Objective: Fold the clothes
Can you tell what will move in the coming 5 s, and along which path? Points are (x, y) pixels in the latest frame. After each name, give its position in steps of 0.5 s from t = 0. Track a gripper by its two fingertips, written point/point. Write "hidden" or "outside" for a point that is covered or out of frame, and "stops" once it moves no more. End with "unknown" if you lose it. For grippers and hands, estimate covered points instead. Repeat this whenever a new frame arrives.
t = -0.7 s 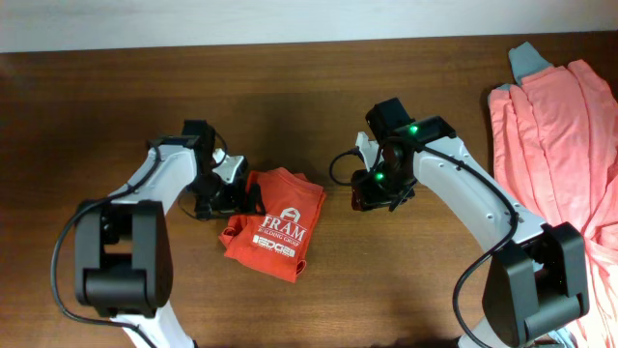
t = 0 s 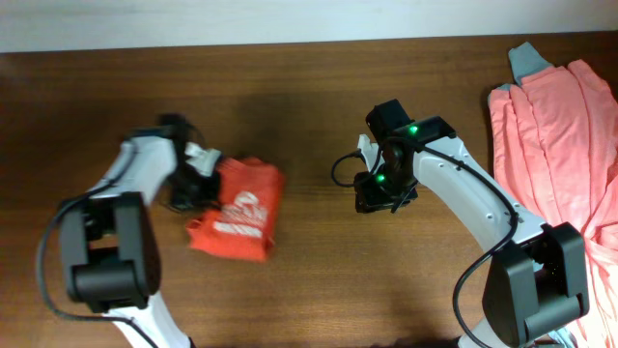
folded red printed shirt: (237, 209) (178, 191) (120, 174) stops
robot's left gripper: (216, 208)/(217, 207) (117, 186)/(119, 185) (83, 187)/(116, 172) (86, 155)/(130, 138) (113, 180)/(155, 163) (112, 186)/(154, 170) (106, 195)/(149, 175) (166, 155)/(214, 151) (177, 168)/(226, 167) (162, 207)/(217, 211) (160, 210)/(215, 214)
robot's right gripper: (358, 209)/(376, 206) (360, 210)/(377, 207) (360, 212)/(378, 209) (361, 212)/(379, 209) (361, 212)/(379, 209) (361, 213)/(379, 210) (362, 213)/(379, 210) (393, 160)/(422, 160) (421, 156)/(466, 156) (441, 212)/(495, 212) (443, 218)/(497, 220)

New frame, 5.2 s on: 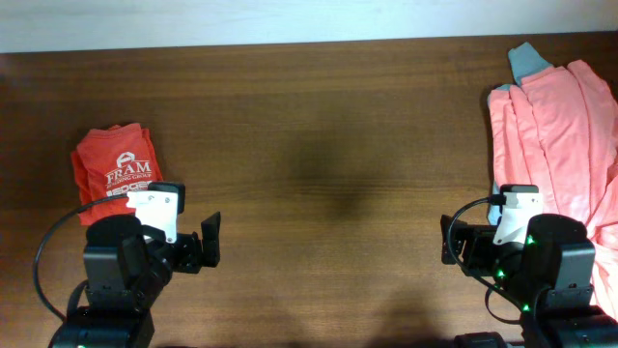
robot's left gripper: (160, 210)/(215, 214) (160, 210)/(215, 215) (160, 211)/(215, 215) (160, 211)/(215, 215) (160, 211)/(215, 215) (159, 213)/(214, 217) (155, 197)/(211, 200) (160, 208)/(216, 213) (173, 217)/(225, 225) stops
robot's right gripper: (443, 218)/(497, 220) (451, 226)/(506, 224) (437, 205)/(489, 200) (423, 214)/(470, 207) stops

